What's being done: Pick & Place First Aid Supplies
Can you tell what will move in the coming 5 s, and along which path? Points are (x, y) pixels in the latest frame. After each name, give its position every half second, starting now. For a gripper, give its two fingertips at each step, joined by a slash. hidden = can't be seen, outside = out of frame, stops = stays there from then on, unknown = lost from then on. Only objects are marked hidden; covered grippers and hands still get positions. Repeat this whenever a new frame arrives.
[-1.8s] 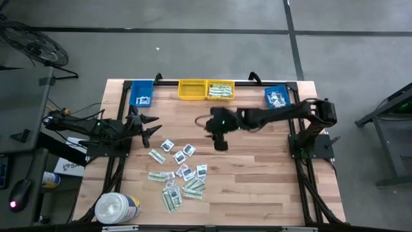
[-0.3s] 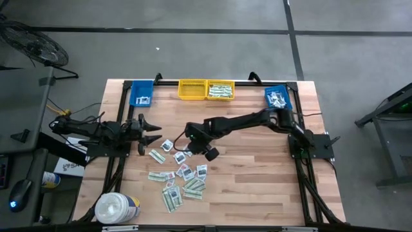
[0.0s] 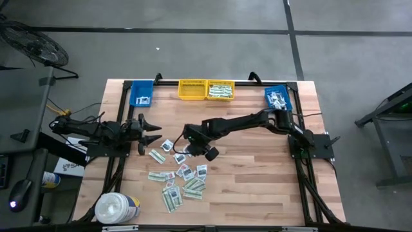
robot's right gripper: (196, 151)/(192, 147) (194, 153)/(190, 149) (195, 154)/(191, 150) (196, 153)/(195, 152) (197, 151)/(197, 151) (206, 143)/(206, 143) (225, 135)/(225, 135) (249, 122)/(249, 122) (269, 106)/(269, 106) (275, 102)/(275, 102) (269, 104)/(273, 101)

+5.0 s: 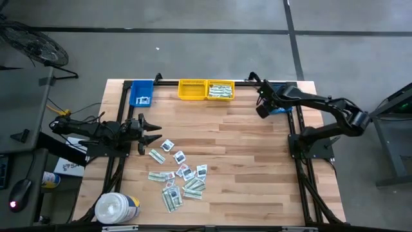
robot's right gripper: (269, 104)/(273, 101) (240, 125)/(242, 121) (215, 155)/(215, 150) (208, 164)/(207, 159) (204, 168)/(203, 163) (205, 170)/(204, 164) (205, 170)/(204, 166) (206, 166)/(206, 165) (210, 160)/(210, 160) (231, 141)/(231, 141) (246, 129)/(246, 129)

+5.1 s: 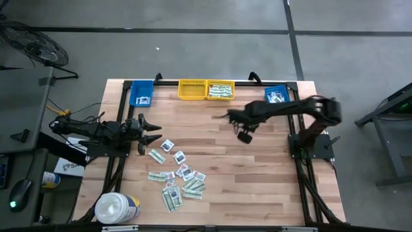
robot's right gripper: (250, 126)/(250, 126) (280, 107)/(280, 107) (283, 103)/(283, 103) (281, 104)/(286, 103) (254, 102)/(258, 100) (228, 122)/(230, 118) (212, 149)/(213, 144) (195, 164)/(197, 159) (190, 168)/(191, 163) stops

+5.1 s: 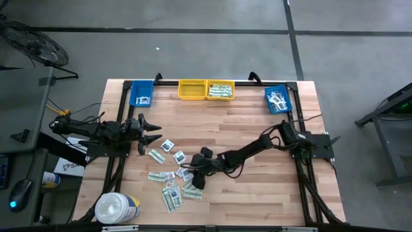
robot's right gripper: (189, 171)/(190, 166) (186, 175)/(187, 170) (190, 177)/(190, 171) (207, 180)/(209, 175) (204, 185)/(207, 181) (201, 189)/(204, 185) (202, 191)/(205, 187) (202, 191)/(203, 189) (202, 190)/(202, 190) (204, 184)/(204, 184) (203, 177)/(203, 177)

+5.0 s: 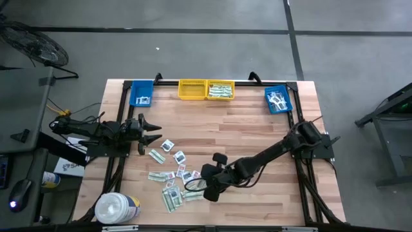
green striped bandage packet: (198, 182) (210, 156) (220, 129) (228, 102) (225, 89) (218, 86) stops
robot's right gripper: (203, 177)/(203, 177) (211, 152)/(211, 152) (224, 127)/(224, 127) (231, 99)/(231, 99) (228, 85)/(228, 85) (222, 83)/(222, 83) (220, 86)/(222, 85) (223, 90)/(229, 86) (212, 133)/(213, 125) (208, 161)/(207, 152) (212, 176)/(208, 169)

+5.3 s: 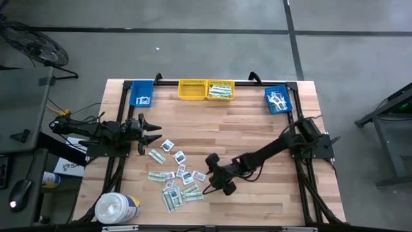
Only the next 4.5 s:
pink and white sachet: (199, 175) (199, 175) (199, 175) (199, 175) (198, 174) (199, 172) (199, 168) (199, 151) (194, 129) (195, 104)
robot's right gripper: (211, 182)/(207, 175) (205, 183)/(201, 176) (205, 181)/(200, 175) (206, 176)/(202, 170) (206, 174)/(204, 171) (205, 173)/(205, 173) (205, 171)/(205, 171) (203, 156)/(203, 156) (198, 133)/(198, 133) (197, 106)/(197, 106)

